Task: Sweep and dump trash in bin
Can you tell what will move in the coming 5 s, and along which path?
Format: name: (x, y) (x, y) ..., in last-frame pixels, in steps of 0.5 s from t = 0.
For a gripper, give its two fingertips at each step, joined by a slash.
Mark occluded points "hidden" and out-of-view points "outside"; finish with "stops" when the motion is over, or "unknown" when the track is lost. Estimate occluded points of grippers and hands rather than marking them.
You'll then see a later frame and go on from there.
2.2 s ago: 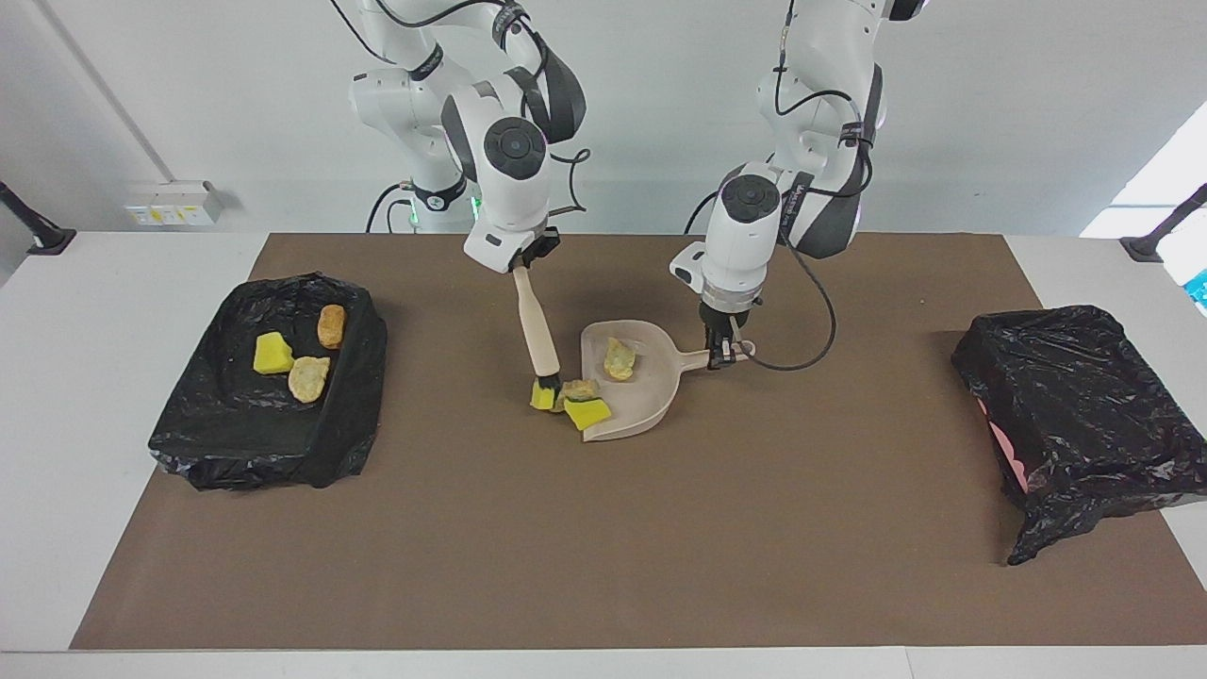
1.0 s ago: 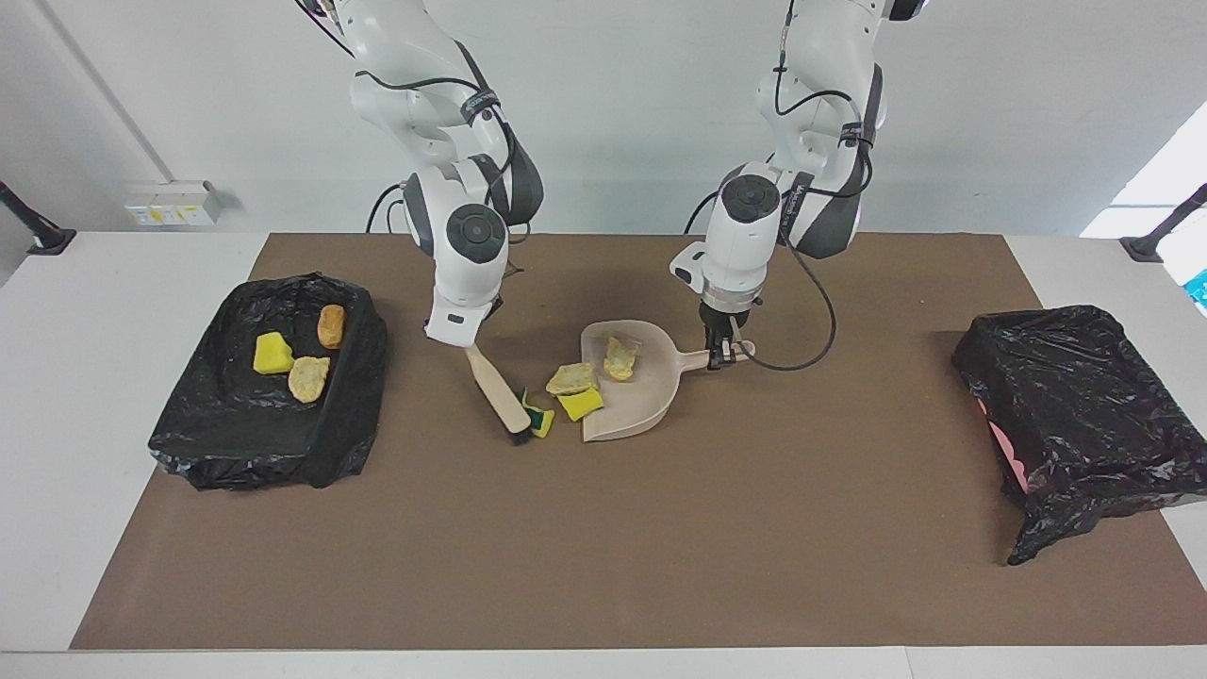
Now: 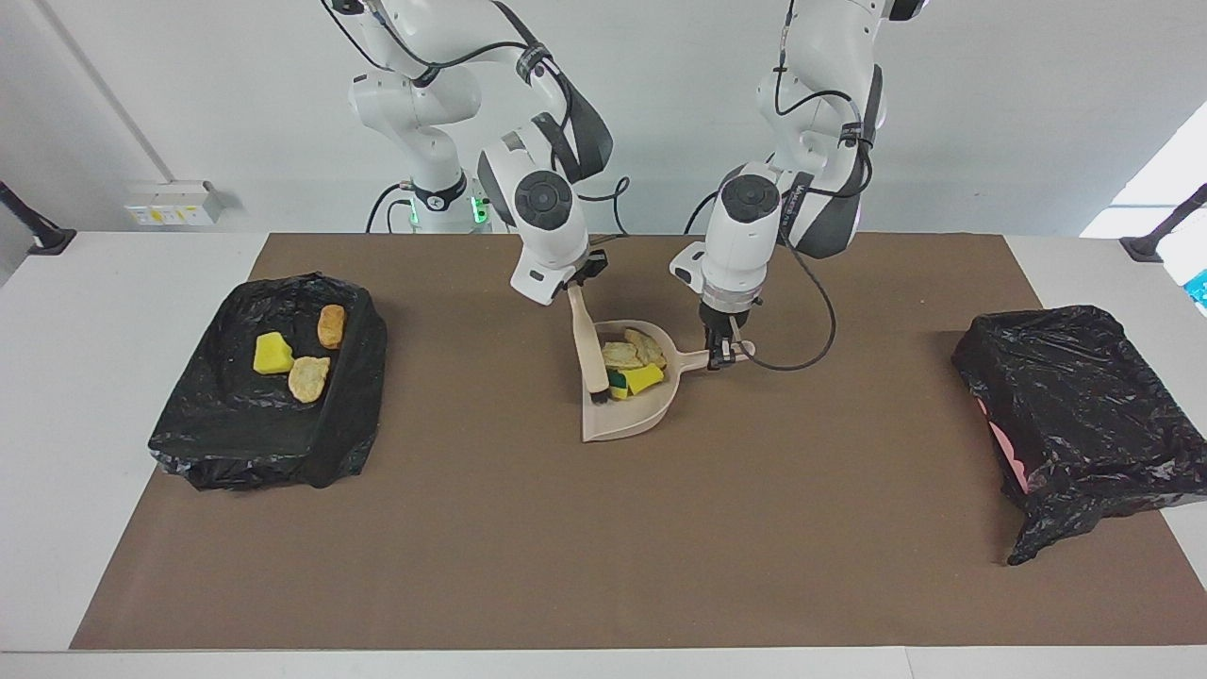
beige hand brush: (588, 343) (579, 313) (603, 296) (617, 288) (619, 272) (592, 250) (562, 212) (593, 235) (609, 262) (613, 273) (616, 280)
beige dustpan: (634, 377) (634, 377) (634, 377) (632, 380) (632, 376) (658, 376) (714, 373) (815, 370) (923, 365) (1017, 362) (1095, 367)
yellow-green sponge: (617, 383) (609, 361) (630, 371) (633, 380) (635, 381) (664, 382) (722, 381) (826, 378) (937, 374) (1034, 368) (1111, 370)
yellow-green sponge: (641, 377) (630, 373) (634, 361) (637, 358) (649, 355) (687, 362) (756, 369) (861, 362) (970, 354) (1058, 346) (1121, 345)
tan food scrap: (621, 355) (617, 349) (635, 351) (622, 363) (621, 358) (646, 358) (702, 356) (801, 351) (906, 346) (995, 344) (1070, 349)
tan food scrap: (643, 347) (641, 349) (647, 351) (642, 352) (631, 345) (660, 345) (717, 343) (817, 338) (921, 333) (1008, 330) (1078, 333)
robot's left gripper: (709, 354)/(712, 369) (709, 355)/(712, 369) (709, 355)/(712, 369) (708, 360)/(711, 374) (711, 363)/(714, 378) (739, 368)/(742, 383) (804, 367)/(807, 383) (918, 351)/(924, 368) (1024, 347)/(1033, 364) (1120, 321)/(1133, 337) (1199, 316)/outside
robot's right gripper: (565, 286)/(578, 282) (555, 253)/(569, 250) (583, 237)/(597, 234) (598, 225)/(613, 222) (605, 211)/(620, 208) (565, 174)/(581, 171) (545, 154)/(560, 153) (587, 185)/(600, 184) (603, 211)/(615, 211) (605, 226)/(617, 225) (607, 232)/(619, 232)

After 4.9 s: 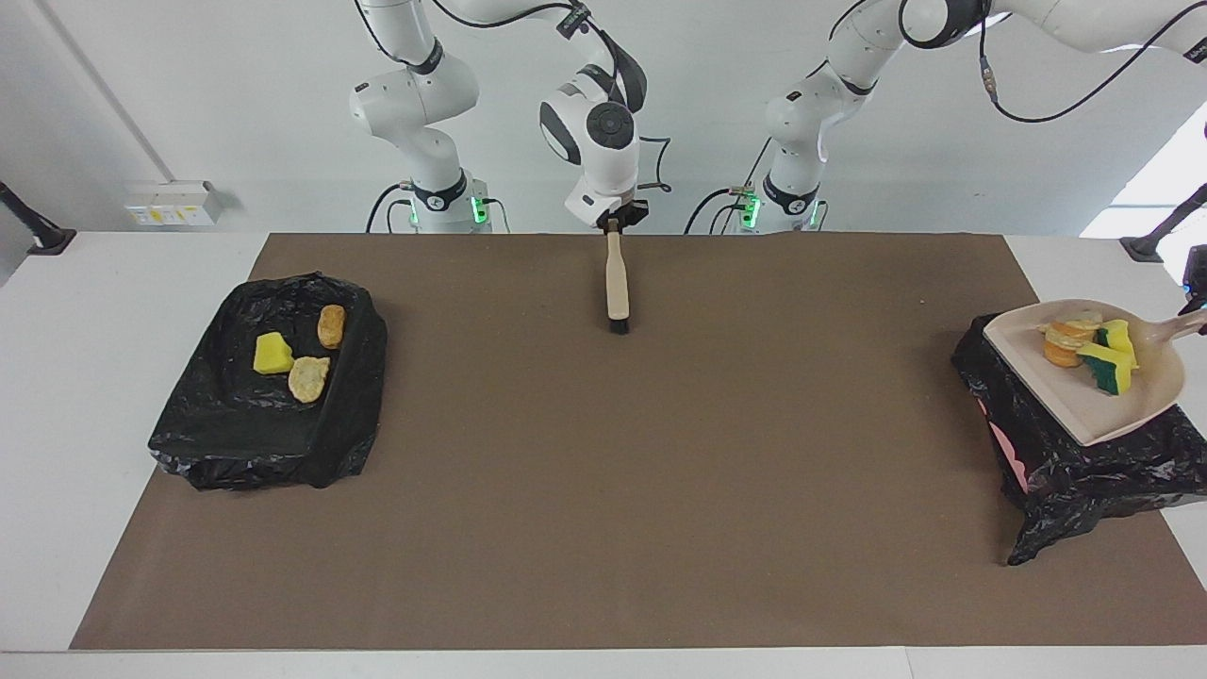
beige dustpan: (1088, 366) (1122, 373) (1153, 371) (1182, 373) (1169, 365) (1056, 375) (909, 388) (802, 400) (696, 401) (598, 396) (589, 399)
yellow-green sponge: (1107, 368) (1126, 377) (1084, 409) (1096, 432) (1101, 443) stops
yellow-green sponge: (1116, 343) (1139, 351) (1096, 367) (1083, 386) (1077, 394) hidden (1077, 394) stops
tan food scrap: (1064, 349) (1093, 347) (1036, 361) (1032, 376) (1030, 383) hidden (1030, 383) stops
tan food scrap: (1073, 334) (1097, 332) (1093, 340) (1085, 351) (1081, 356) hidden (1081, 356) stops
robot's left gripper: (1189, 315)/(1205, 329) outside outside outside outside (1191, 328)/(1202, 346) (1024, 345)/(1034, 362) (889, 334)/(902, 349) (754, 322)/(769, 333) (622, 314)/(638, 318) (606, 323)/(622, 326)
robot's right gripper: (607, 232)/(619, 231) (604, 236)/(625, 235) (600, 242)/(645, 239) (565, 277)/(616, 277) (540, 273)/(593, 276) (453, 250)/(511, 258) (321, 246)/(385, 249) (260, 234)/(324, 240) (249, 215)/(317, 220) (248, 203)/(318, 208) (253, 201)/(323, 205)

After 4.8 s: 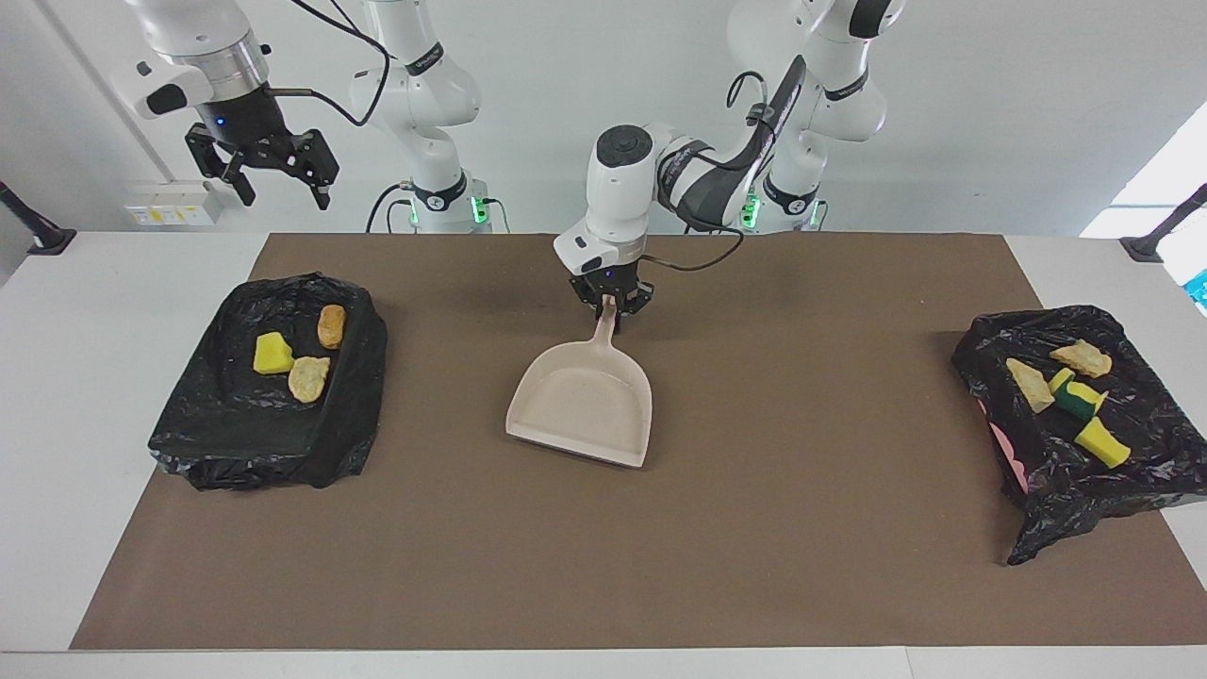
robot's left gripper: (600, 318)/(616, 322) (605, 325)/(634, 330) (665, 357)/(719, 360) (777, 377)/(837, 383) (834, 340)/(898, 342) (887, 322)/(952, 324) (930, 249)/(997, 247) (924, 233)/(990, 231) stops

